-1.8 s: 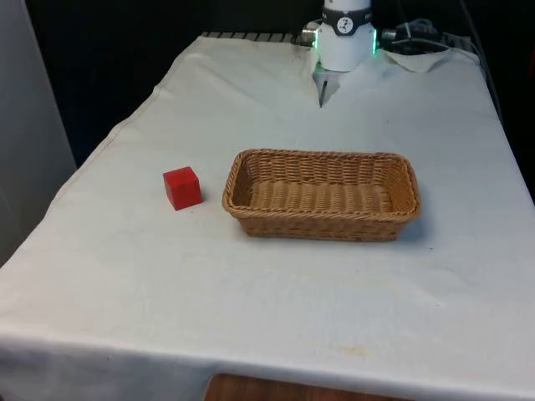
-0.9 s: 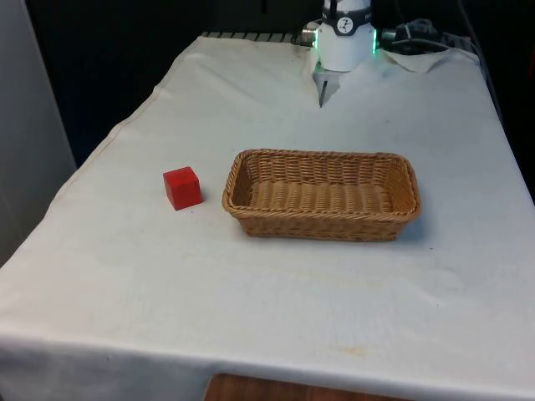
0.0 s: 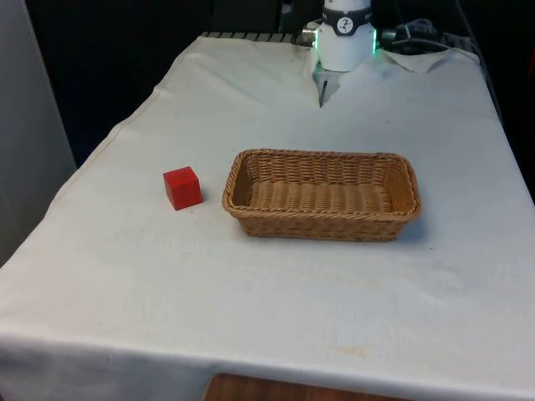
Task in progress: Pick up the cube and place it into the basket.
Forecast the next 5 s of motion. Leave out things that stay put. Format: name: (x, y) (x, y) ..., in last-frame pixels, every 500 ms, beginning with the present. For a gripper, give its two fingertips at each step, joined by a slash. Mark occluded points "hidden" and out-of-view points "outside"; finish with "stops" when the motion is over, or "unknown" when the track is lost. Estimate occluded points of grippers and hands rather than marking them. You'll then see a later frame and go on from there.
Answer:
black robot gripper: (211, 13)/(277, 30) (209, 17)/(272, 35) (211, 22)/(269, 42) (209, 40)/(263, 63) (207, 59)/(255, 84) (201, 78)/(245, 104) (196, 91)/(235, 119) (187, 97)/(222, 127) (184, 115)/(214, 145) (181, 131)/(206, 161) (178, 139)/(201, 169)

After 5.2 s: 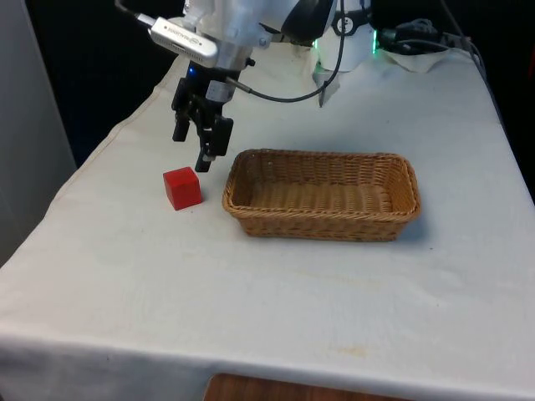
wicker basket: (322, 195) (322, 195) (322, 195) (322, 195) (322, 195) (330, 195) (330, 195) (336, 195) stops
black robot gripper: (179, 140)/(201, 170) (172, 144)/(194, 175) (167, 153)/(188, 184) (168, 165)/(189, 197) (174, 179)/(194, 212) (183, 182)/(201, 217) (183, 182)/(201, 217) (190, 179)/(209, 215) (192, 174)/(213, 206) (189, 166)/(210, 196) (183, 158)/(203, 189)

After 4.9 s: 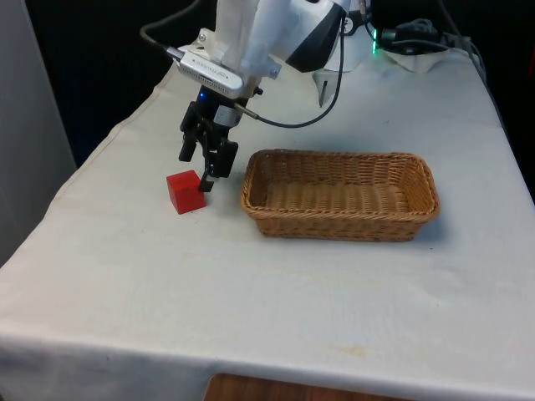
red cube: (186, 191) (186, 191) (186, 191) (186, 191) (186, 191) (186, 191) (183, 190) (182, 172) (182, 155) (196, 148) (215, 144)
black robot gripper: (185, 159)/(205, 190) (178, 156)/(198, 186) (171, 158)/(191, 189) (171, 162)/(191, 194) (171, 167)/(191, 200) (174, 176)/(184, 198) (171, 174)/(181, 195) (170, 156)/(181, 178) (169, 139)/(181, 161) (183, 132)/(196, 155) (201, 128)/(215, 150)

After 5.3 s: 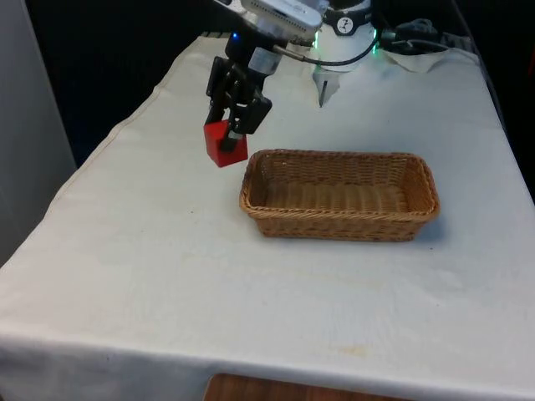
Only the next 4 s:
red cube: (226, 142) (248, 143) (270, 145) (292, 147) (311, 159) (325, 174) (333, 185) stops
black robot gripper: (212, 125)/(227, 148) (234, 126)/(249, 149) (256, 127)/(272, 151) (278, 130)/(295, 154) (297, 142)/(313, 166) (311, 156)/(328, 182) (319, 163)/(340, 191) (319, 158)/(348, 192) (318, 155)/(349, 190)

